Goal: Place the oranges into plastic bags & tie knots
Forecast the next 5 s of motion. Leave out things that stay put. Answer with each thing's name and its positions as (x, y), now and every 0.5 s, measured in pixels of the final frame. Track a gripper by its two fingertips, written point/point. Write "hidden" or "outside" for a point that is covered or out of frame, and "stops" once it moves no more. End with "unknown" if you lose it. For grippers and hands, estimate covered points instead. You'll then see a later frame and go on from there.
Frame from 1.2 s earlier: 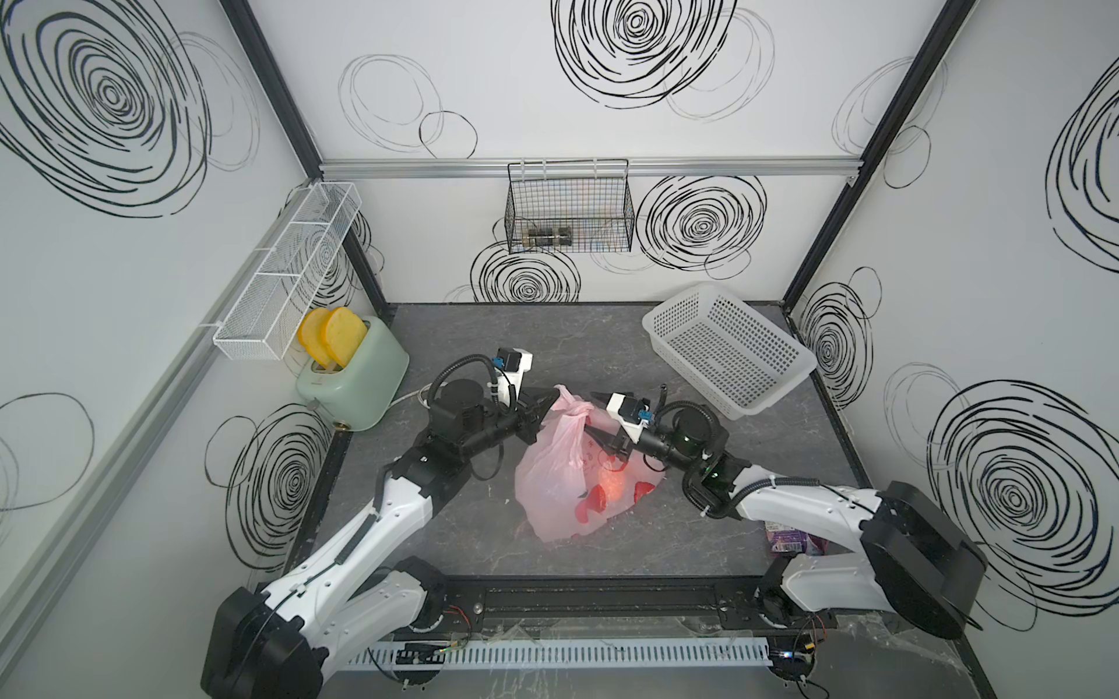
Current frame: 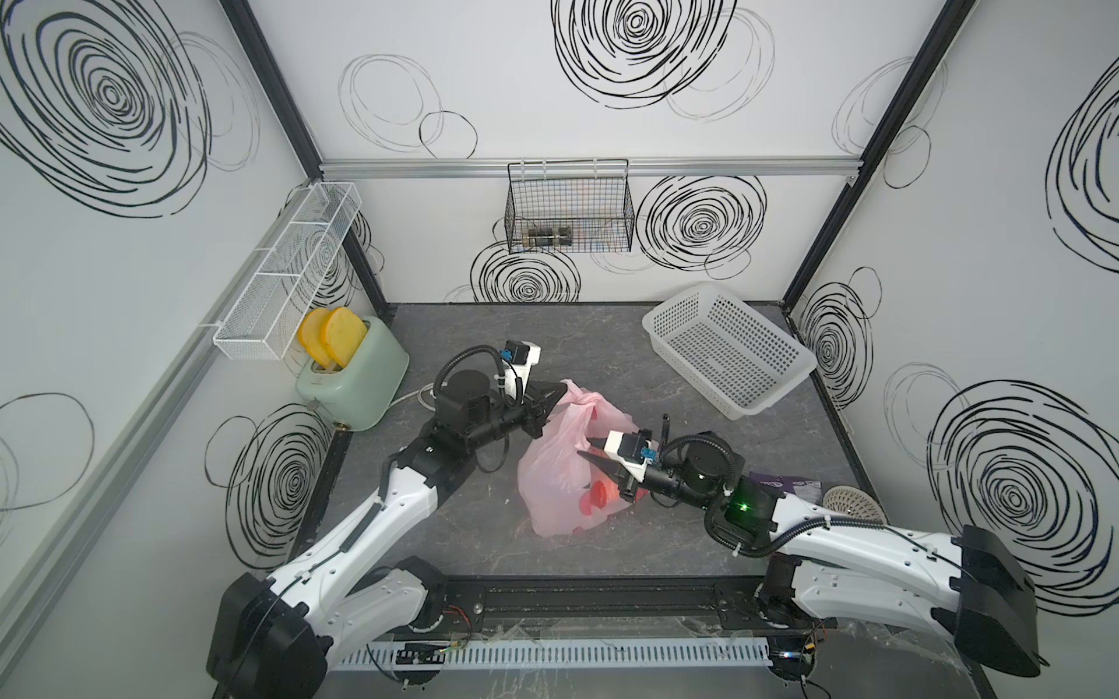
pink plastic bag: (575, 461) (584, 477) (589, 485) (589, 484) (589, 484) (589, 484) (589, 483) (587, 471) (582, 440) (575, 404) (575, 404)
left gripper: (568, 384)/(565, 391) (545, 334)/(540, 344) (552, 326)/(546, 337) (577, 378)/(571, 387) (570, 416)/(564, 426) (576, 428)/(569, 438) (579, 419)/(573, 427) (561, 378)/(557, 385) (532, 324)/(529, 331) (519, 292)/(518, 299) (499, 328)/(501, 345)
right gripper: (586, 439)/(577, 451) (600, 489)/(593, 498) (614, 513)/(609, 520) (621, 504)/(616, 510) (619, 503)/(614, 509) (619, 503)/(614, 509) (619, 503)/(614, 509) (620, 498)/(614, 504) (625, 497)/(612, 501) (636, 512)/(608, 507) (663, 476)/(643, 483)

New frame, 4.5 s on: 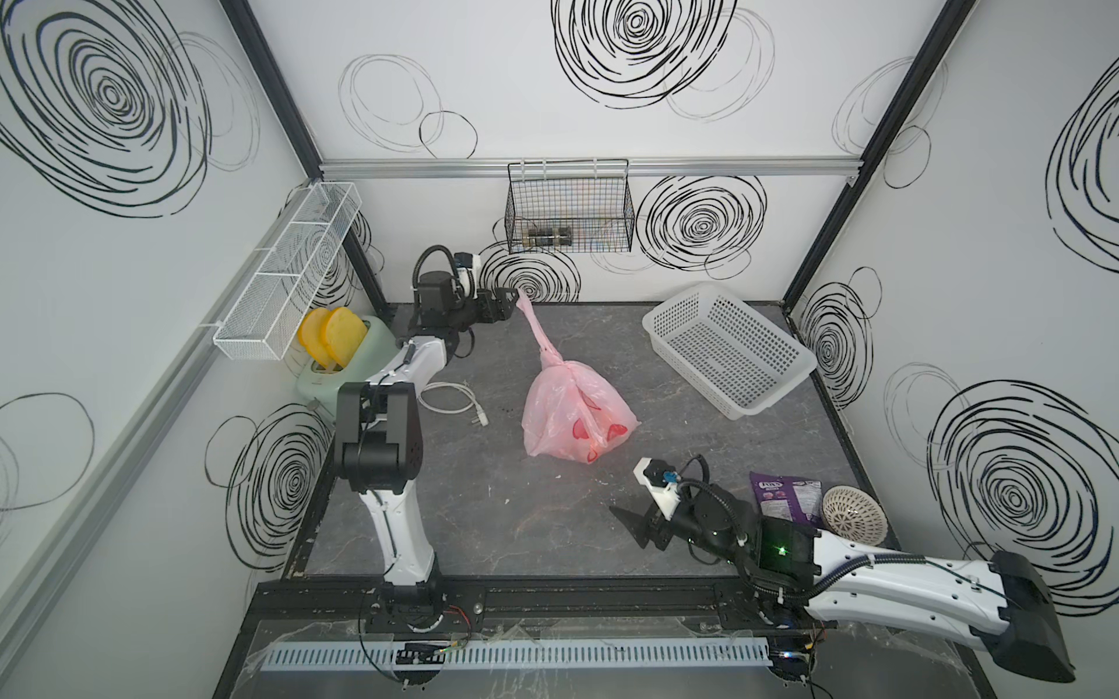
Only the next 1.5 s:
left gripper: (519, 292)/(518, 299) (499, 328)/(501, 345) (480, 364)/(485, 391) (460, 400)/(469, 437)
right gripper: (636, 512)/(608, 507) (663, 476)/(643, 483) (689, 440)/(678, 459) (715, 404)/(713, 435)

